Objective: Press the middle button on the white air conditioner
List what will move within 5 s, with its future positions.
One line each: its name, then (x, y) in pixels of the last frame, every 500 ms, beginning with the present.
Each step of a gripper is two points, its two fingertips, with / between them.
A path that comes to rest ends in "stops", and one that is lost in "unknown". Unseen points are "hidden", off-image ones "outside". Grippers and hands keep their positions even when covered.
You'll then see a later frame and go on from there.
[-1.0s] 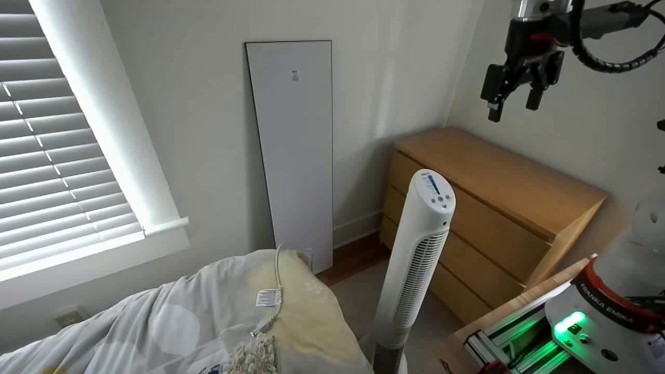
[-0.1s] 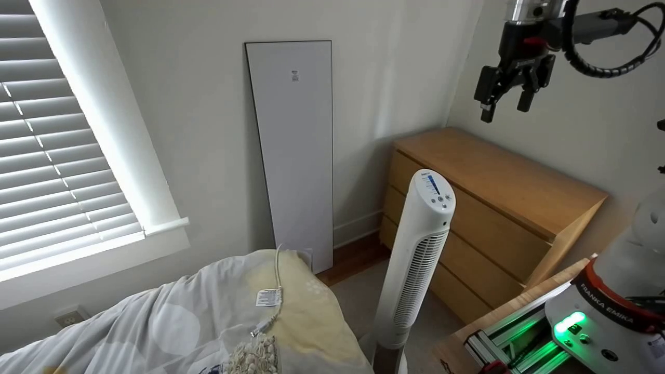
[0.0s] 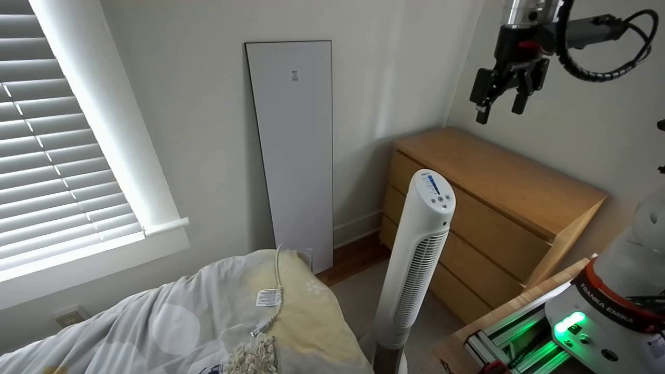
gripper: (515, 113)/(483, 122) (475, 143)/(453, 147) (454, 179)/(449, 179) (453, 193)/(453, 193) (454, 194)/(454, 194) (456, 194)/(455, 194) (450, 195)/(449, 195) (448, 202)/(447, 202) (446, 203)/(446, 203) (446, 201)/(445, 201) (443, 198)/(443, 198)

